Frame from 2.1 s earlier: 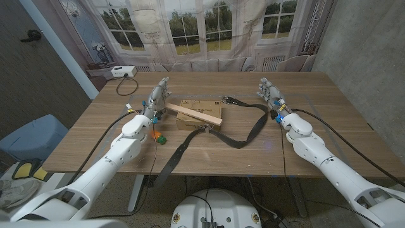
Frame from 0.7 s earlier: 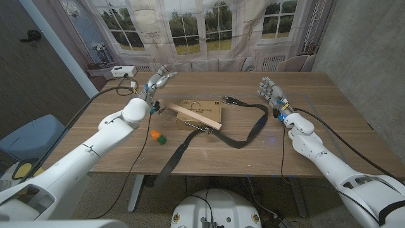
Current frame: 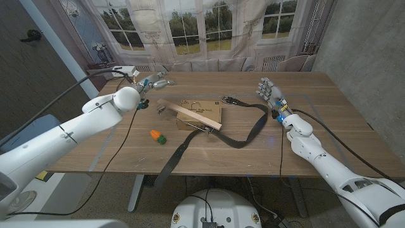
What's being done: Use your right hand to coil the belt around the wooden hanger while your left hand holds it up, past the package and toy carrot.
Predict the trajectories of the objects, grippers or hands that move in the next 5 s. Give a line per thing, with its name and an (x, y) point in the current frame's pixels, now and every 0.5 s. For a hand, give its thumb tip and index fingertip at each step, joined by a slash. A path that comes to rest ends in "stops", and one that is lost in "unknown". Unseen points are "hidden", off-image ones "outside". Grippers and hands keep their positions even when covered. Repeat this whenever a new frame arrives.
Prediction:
wooden clip hanger: (189, 115) (189, 115) (189, 115) (189, 115) (189, 115) (189, 115) (189, 115) (189, 115) (189, 115) (191, 114) (195, 110)
left robot hand: (175, 83)/(167, 73) (173, 91)/(166, 80) (170, 94)/(165, 83) (171, 97)/(167, 86) (172, 99)/(170, 89) (173, 103)/(173, 93) (172, 109)/(176, 98) (171, 113)/(177, 102) (170, 115)/(178, 104) (174, 115)/(179, 103) (177, 113)/(181, 101)

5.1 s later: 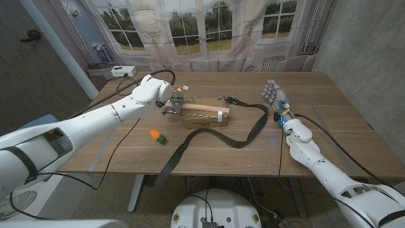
wooden clip hanger: (196, 109) (197, 100) (198, 94) (199, 86) (199, 80) (200, 74) (201, 69) (201, 67) stops
left robot hand: (177, 113)/(181, 101) (181, 105)/(181, 93) (185, 97)/(183, 86) (186, 90)/(184, 79) (186, 84)/(184, 74) (186, 79)/(183, 68) (185, 76)/(181, 65) (185, 74)/(181, 63) stops
right robot hand: (263, 94)/(270, 80) (263, 93)/(270, 79) (264, 93)/(269, 79) (262, 91)/(264, 78) (251, 90)/(251, 80) (239, 88)/(237, 82) (227, 99)/(226, 92) (220, 109)/(217, 100) (213, 118)/(209, 108) (207, 124)/(202, 114) (205, 130)/(198, 119)

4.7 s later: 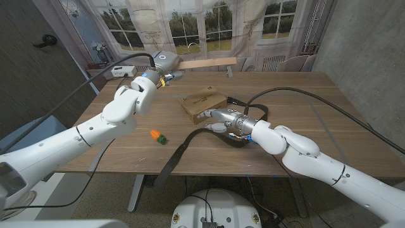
wooden clip hanger: (201, 65) (201, 65) (201, 65) (200, 66) (200, 67) (200, 67) (200, 66) (203, 66) (206, 65) (209, 64) (209, 63)
black belt: (219, 135) (219, 135) (219, 135) (219, 135) (219, 135) (219, 135) (220, 134) (225, 127) (231, 119) (237, 112) (244, 110)
right robot hand: (205, 127)/(199, 116) (204, 131)/(198, 120) (202, 136)/(195, 125) (199, 140)/(191, 129) (196, 142)/(189, 130) (195, 141)/(190, 132) (195, 137)/(192, 130) (203, 124)/(200, 117) (210, 111)/(208, 104) (219, 98)/(218, 91) (234, 89)/(235, 82)

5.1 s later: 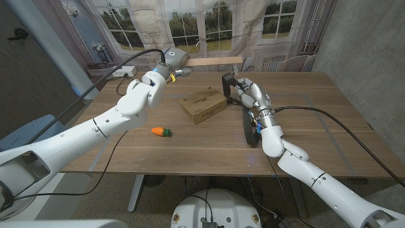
wooden clip hanger: (209, 63) (213, 63) (219, 62) (224, 63) (225, 65) (224, 67) (223, 66) (223, 65) (221, 64) (220, 57) (216, 47)
black belt: (246, 110) (249, 104) (247, 97) (244, 85) (242, 73) (244, 64) (246, 62) (245, 64) (247, 67) (245, 67) (242, 61)
left robot hand: (192, 70)/(188, 60) (195, 70)/(192, 60) (201, 69)/(198, 58) (207, 69)/(205, 58) (210, 71)/(207, 60) (209, 73)/(206, 61) (207, 73)/(206, 61) (207, 72)/(205, 59) (204, 72)/(201, 59) (202, 67)/(197, 54) (199, 60)/(193, 47)
right robot hand: (237, 87)/(238, 80) (244, 79)/(249, 72) (243, 68)/(249, 61) (239, 54)/(245, 46) (238, 38)/(245, 30) (242, 21)/(251, 14) (245, 14)/(255, 8) (245, 14)/(255, 8) (251, 14)/(260, 8) (254, 20)/(263, 14) (256, 30)/(261, 24)

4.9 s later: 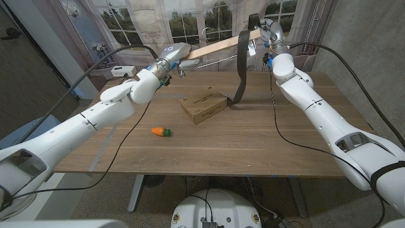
wooden clip hanger: (216, 48) (213, 41) (216, 41) (222, 38) (228, 35) (232, 32) (228, 26) (224, 21) (222, 21) (222, 29) (222, 37)
black belt: (242, 61) (240, 60) (242, 66) (249, 69) (255, 72) (261, 76) (263, 88) (264, 99) (264, 104) (261, 99) (259, 95)
left robot hand: (200, 61)/(194, 48) (197, 54)/(191, 42) (202, 51)/(196, 38) (206, 45)/(202, 33) (211, 40)/(207, 27) (214, 36)/(211, 23) (213, 37)/(208, 24) (212, 37)/(204, 24) (210, 39)/(201, 27) (208, 44)/(201, 32) (206, 49)/(200, 37)
right robot hand: (256, 27)/(261, 21) (255, 42)/(261, 38) (256, 60)/(260, 55) (259, 70)/(263, 66) (262, 80)/(266, 76) (265, 89)/(268, 84) (268, 88)/(272, 84) (271, 87)/(276, 83) (272, 80)/(278, 76) (271, 65)/(277, 60) (271, 49)/(276, 43)

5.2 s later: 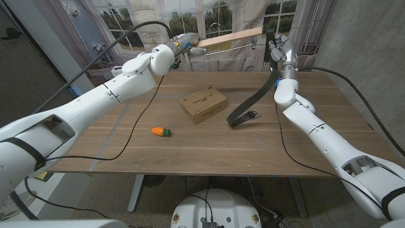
wooden clip hanger: (222, 41) (220, 45) (216, 49) (210, 49) (204, 49) (207, 52) (216, 55) (216, 57) (214, 52) (203, 27) (190, 18)
black belt: (258, 93) (254, 85) (247, 79) (238, 77) (232, 77) (231, 76) (228, 74) (228, 73) (230, 68) (241, 49) (185, 54)
left robot hand: (206, 51)/(199, 39) (204, 55)/(198, 42) (201, 58)/(196, 44) (196, 58)/(190, 45) (190, 58)/(184, 44) (192, 58)/(187, 45) (201, 59)/(197, 45) (200, 60)/(198, 46) (197, 58)/(197, 44) (189, 44)/(184, 28) (178, 42)/(172, 23)
right robot hand: (270, 42)/(275, 37) (267, 24)/(273, 17) (260, 8)/(267, 3) (254, 3)/(262, 0) (254, 2)/(261, 0) (255, 2)/(261, 0) (242, 1)/(249, 0) (241, 1)/(248, 0) (240, 2)/(247, 0) (244, 8)/(249, 1) (244, 6)/(249, 1)

